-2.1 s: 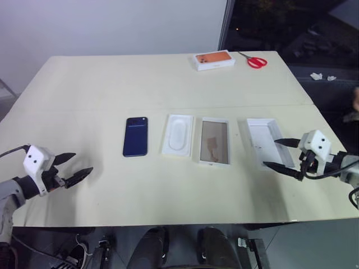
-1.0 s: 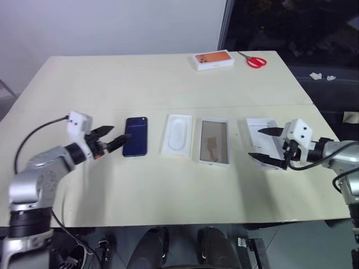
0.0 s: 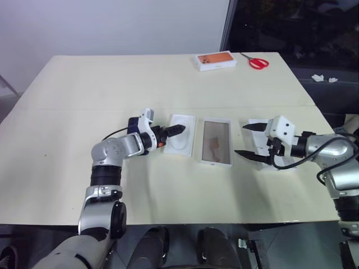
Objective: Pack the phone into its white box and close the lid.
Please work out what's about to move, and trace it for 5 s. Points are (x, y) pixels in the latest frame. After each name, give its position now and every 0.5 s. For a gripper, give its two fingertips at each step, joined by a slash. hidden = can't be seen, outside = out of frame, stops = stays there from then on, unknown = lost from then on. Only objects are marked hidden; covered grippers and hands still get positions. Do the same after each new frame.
white moulded insert tray: (180, 135) (188, 135) (182, 133) (176, 123) (174, 114) (177, 120) (178, 128) (179, 136) (180, 144) stops
white box base with brown interior: (217, 142) (219, 143) (219, 142) (218, 142) (198, 144) (184, 147) (183, 147) stops
left gripper: (179, 132)/(186, 127) (179, 136)/(180, 133) (172, 134)/(174, 132) (166, 124)/(167, 122) (163, 116)/(165, 114) (167, 122)/(169, 120) (172, 128)/(174, 126) (176, 135)/(180, 131) (175, 137)/(180, 134) (162, 133)/(169, 130) (129, 130)/(145, 134)
right gripper: (242, 127)/(234, 151) (240, 128)/(232, 153) (228, 140)/(222, 163) (211, 162)/(210, 172) (193, 161)/(191, 168) (186, 154)/(183, 174) (197, 148)/(194, 168) (209, 142)/(205, 161) (212, 134)/(207, 153) (195, 127)/(190, 142) (173, 142)/(173, 144)

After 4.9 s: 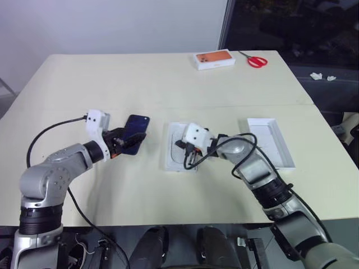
dark blue phone: (134, 134) (132, 135) (130, 135) (128, 135) (132, 136) (140, 136) (144, 136) (144, 136) (138, 133) (133, 130) (135, 127)
white box lid with blue phone picture: (270, 143) (270, 143) (269, 143) (268, 143) (269, 144) (271, 146) (268, 144) (264, 143) (263, 141) (266, 142) (268, 143)
left gripper: (130, 129)/(147, 134) (126, 130)/(138, 132) (122, 131)/(129, 130) (121, 130)/(123, 127) (127, 135)/(133, 132) (137, 137)/(144, 134) (143, 140)/(148, 137) (142, 146)/(145, 143) (140, 143)/(143, 140) (136, 140)/(138, 138) (138, 138)/(140, 136)
right gripper: (175, 142)/(175, 144) (165, 140)/(165, 141) (155, 137)/(155, 139) (143, 138)/(142, 141) (144, 142)/(143, 144) (146, 143)/(145, 145) (150, 141)/(149, 143) (151, 140)/(150, 143) (153, 126)/(149, 136) (170, 146)/(167, 159) (179, 161)/(178, 171)

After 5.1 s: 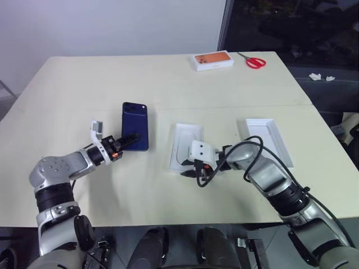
dark blue phone: (135, 127) (136, 127) (137, 125) (148, 126) (169, 137) (173, 144) (172, 146) (173, 146) (185, 146) (220, 149) (224, 149)
white moulded insert tray: (186, 147) (183, 147) (175, 146) (172, 146) (171, 146) (172, 146) (172, 146) (173, 146) (185, 146) (220, 149) (224, 149)
white box base with brown interior: (186, 149) (183, 148) (175, 147) (172, 147) (171, 148) (172, 147) (172, 147) (173, 147) (185, 148) (220, 150) (224, 150)
white box lid with blue phone picture: (269, 143) (267, 143) (266, 143) (268, 144) (267, 143) (268, 143) (268, 143) (269, 144) (275, 146) (284, 151) (278, 149)
left gripper: (138, 137)/(140, 135) (139, 138)/(141, 136) (140, 136)/(143, 134) (150, 137)/(152, 135) (168, 145)/(172, 143) (166, 143)/(173, 138) (154, 138)/(158, 135) (149, 143)/(151, 143) (170, 149)/(170, 150) (205, 153)/(206, 154) (207, 150)/(208, 151)
right gripper: (181, 164)/(180, 174) (179, 165)/(178, 172) (171, 162)/(169, 172) (174, 156)/(172, 177) (198, 137)/(194, 157) (199, 135)/(194, 154) (199, 135)/(194, 151) (198, 143)/(197, 146) (201, 146)/(200, 148) (237, 150)/(237, 152) (241, 155)/(241, 157)

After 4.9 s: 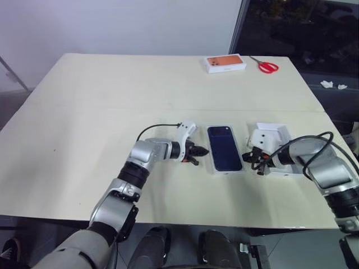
dark blue phone: (224, 149) (223, 148) (222, 146) (220, 145) (220, 145) (218, 145) (217, 144) (215, 144) (216, 144) (217, 144) (220, 144)
white moulded insert tray: (224, 149) (223, 148) (222, 146) (221, 145) (220, 145) (218, 145) (218, 144) (215, 144) (217, 144) (218, 144) (221, 144)
white box base with brown interior: (224, 150) (223, 149) (222, 148) (221, 146) (220, 146) (218, 146) (218, 146) (215, 145) (217, 145) (218, 145) (221, 146)
white box lid with blue phone picture: (279, 149) (277, 148) (277, 146) (276, 145) (273, 142) (246, 128) (176, 110) (183, 134) (200, 142) (209, 147) (212, 146)
left gripper: (208, 151)/(209, 152) (190, 142)/(194, 148) (168, 133)/(177, 144) (163, 128)/(174, 137) (162, 129)/(173, 138) (157, 124)/(169, 132) (151, 120)/(162, 126) (170, 134)/(174, 137) (192, 140)/(194, 141) (196, 144)/(197, 145) (185, 152)/(186, 154)
right gripper: (242, 155)/(242, 156) (247, 152)/(242, 154) (255, 148)/(245, 151) (256, 148)/(246, 149) (255, 145)/(251, 145) (234, 129)/(232, 129) (175, 108)/(172, 105) (181, 127)/(179, 125) (210, 127)/(203, 121) (227, 118)/(218, 125) (225, 131)/(224, 132)

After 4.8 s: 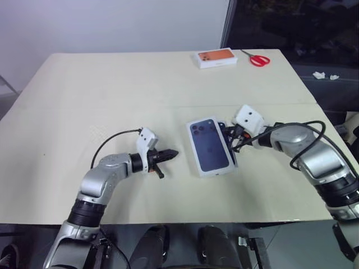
white box lid with blue phone picture: (210, 147) (215, 145) (222, 141) (223, 141) (223, 142) (223, 143) (224, 145) stops
left gripper: (178, 151)/(179, 153) (196, 153)/(197, 154) (204, 142)/(205, 144) (205, 142)/(206, 144) (205, 144)/(206, 146) (203, 146)/(205, 147) (215, 148)/(217, 149) (206, 141)/(208, 143) (200, 137)/(201, 138) (204, 137)/(205, 138) (206, 139)/(207, 140)
right gripper: (222, 129)/(222, 131) (228, 132)/(228, 134) (237, 138)/(236, 140) (238, 145)/(238, 147) (242, 149)/(242, 151) (243, 149)/(243, 151) (239, 149)/(238, 150) (240, 142)/(240, 143) (239, 138)/(239, 140) stops

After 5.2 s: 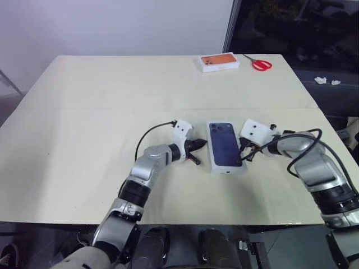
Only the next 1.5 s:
left gripper: (206, 141)/(208, 142) (204, 139)/(205, 141) (211, 146)/(212, 148) (185, 135)/(196, 147)
right gripper: (240, 140)/(240, 141) (238, 138)/(238, 140) (234, 148)/(234, 150) (227, 136)/(221, 156)

